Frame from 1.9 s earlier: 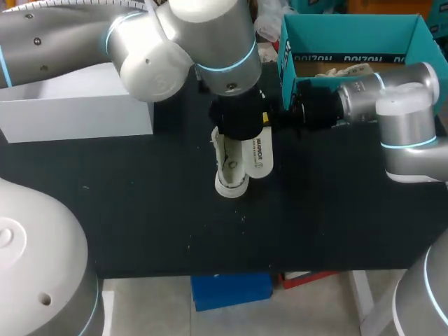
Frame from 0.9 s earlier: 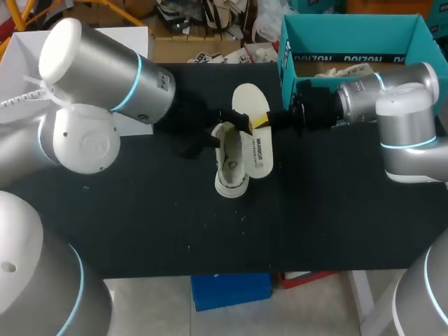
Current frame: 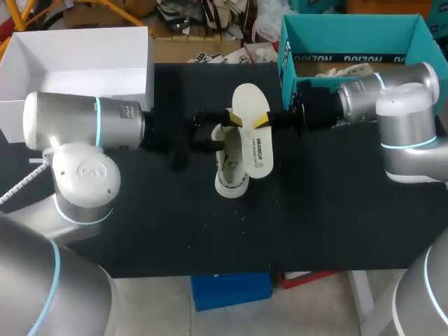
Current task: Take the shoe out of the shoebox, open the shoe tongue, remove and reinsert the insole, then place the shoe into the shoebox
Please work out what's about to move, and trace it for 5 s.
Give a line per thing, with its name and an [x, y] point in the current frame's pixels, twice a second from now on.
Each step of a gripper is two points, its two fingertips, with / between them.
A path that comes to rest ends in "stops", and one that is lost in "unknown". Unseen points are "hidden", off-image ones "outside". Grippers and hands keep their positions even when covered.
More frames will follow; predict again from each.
white printed insole: [253, 131] [253, 131] [253, 131] [252, 132] [251, 132] [239, 141] [227, 165] [218, 180] [209, 195] [209, 184] [213, 174]
robot's left gripper: [243, 120]/[229, 141] [242, 122]/[239, 137] [255, 126]/[254, 134] [257, 128]/[257, 129] [255, 130]/[255, 131] [244, 138]/[244, 140] [230, 161]/[230, 162] [217, 182]/[216, 183] [215, 193]/[214, 195] [213, 181]/[211, 182] [217, 172]/[216, 173]
robot's right gripper: [254, 126]/[254, 127] [254, 126]/[254, 127] [254, 126]/[254, 127] [254, 126]/[254, 127] [253, 123]/[255, 128] [264, 108]/[273, 132] [288, 114]/[300, 139] [306, 121]/[321, 146] [317, 126]/[334, 151] stops

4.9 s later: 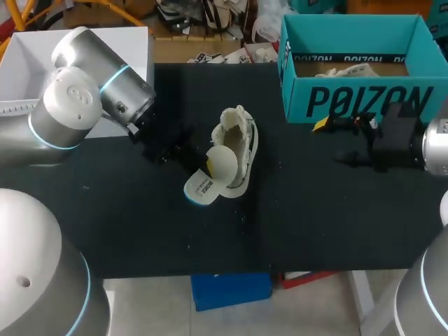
white printed insole: [212, 175] [219, 169] [225, 163] [230, 158] [232, 157] [232, 158] [233, 158] [235, 156] [236, 151] [238, 145] [237, 146]
robot's left gripper: [216, 173]/[214, 174] [222, 167]/[220, 168] [228, 161]/[227, 162] [233, 156]/[231, 157] [236, 151]/[233, 153] [235, 156]/[228, 160] [233, 167]/[232, 168] [233, 166]/[232, 167] [232, 158]/[231, 159] [234, 150]/[233, 151] [244, 142]/[229, 152]

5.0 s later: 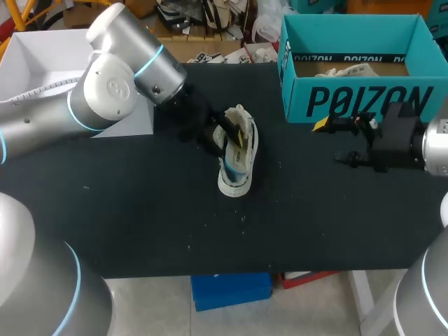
robot's left gripper: [244, 142]/[229, 152] [230, 157]/[229, 158] [224, 164]/[224, 164] [230, 168]/[230, 168] [230, 169]/[230, 169] [237, 172]/[237, 172] [236, 159]/[236, 159] [215, 129]/[215, 129] [209, 101]/[209, 101] [230, 103]/[230, 103] [237, 126]/[237, 126]

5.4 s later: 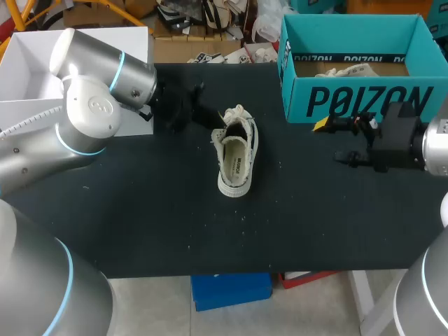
robot's left gripper: [228, 122]/[228, 122] [217, 104]/[208, 119] [219, 92]/[203, 124] [196, 102]/[184, 136] [177, 112]/[174, 144] [176, 115]/[174, 148] stops
robot's right gripper: [316, 127]/[333, 152] [316, 127]/[333, 152] [316, 127]/[333, 152] [316, 127]/[333, 152] [316, 127]/[333, 152] [304, 121]/[328, 137] [290, 117]/[321, 123] [288, 116]/[322, 121] [276, 111]/[311, 113] [259, 124]/[293, 123] [252, 135]/[276, 134]

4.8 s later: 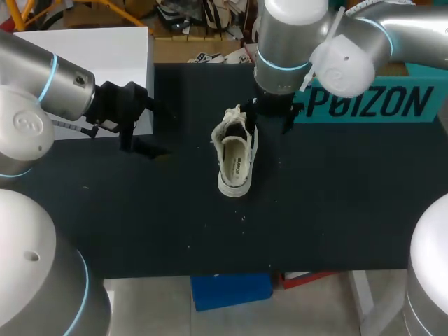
white canvas shoe: [235, 150] [235, 150] [235, 150] [235, 150] [235, 150] [235, 150] [237, 151] [241, 143] [265, 112] [292, 87] [312, 72]
white printed insole: [237, 153] [237, 153] [237, 153] [237, 153] [237, 153] [237, 153] [238, 153] [242, 145] [266, 113] [293, 89] [313, 73]
robot's right gripper: [254, 132]/[280, 131] [249, 137]/[274, 136] [249, 121]/[276, 120] [243, 126]/[270, 125] [246, 136]/[265, 135] [249, 140]/[266, 139] [251, 149]/[264, 148] [253, 140]/[253, 140] [272, 100]/[273, 100] [291, 76]/[292, 76] [301, 66]/[301, 66]

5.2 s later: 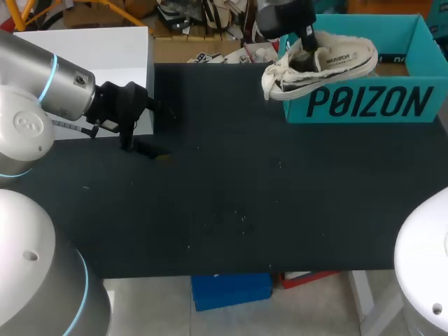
white canvas shoe: [320, 66] [331, 52] [341, 38] [352, 24] [353, 22] [352, 32] [350, 42] [348, 51] [346, 56] [344, 59] [342, 62]
white printed insole: [321, 66] [332, 52] [343, 38] [354, 24] [355, 24] [354, 34] [352, 44] [349, 53] hidden hidden hidden
robot's right gripper: [314, 50]/[314, 49] [335, 21]/[335, 21] [340, 18]/[340, 18] [354, 7]/[353, 7] [352, 6]/[352, 6] [353, 18]/[353, 18] [350, 28]/[350, 28] [349, 38]/[348, 38] [346, 44]/[346, 44] [350, 46]/[347, 36] [352, 33]/[351, 25]

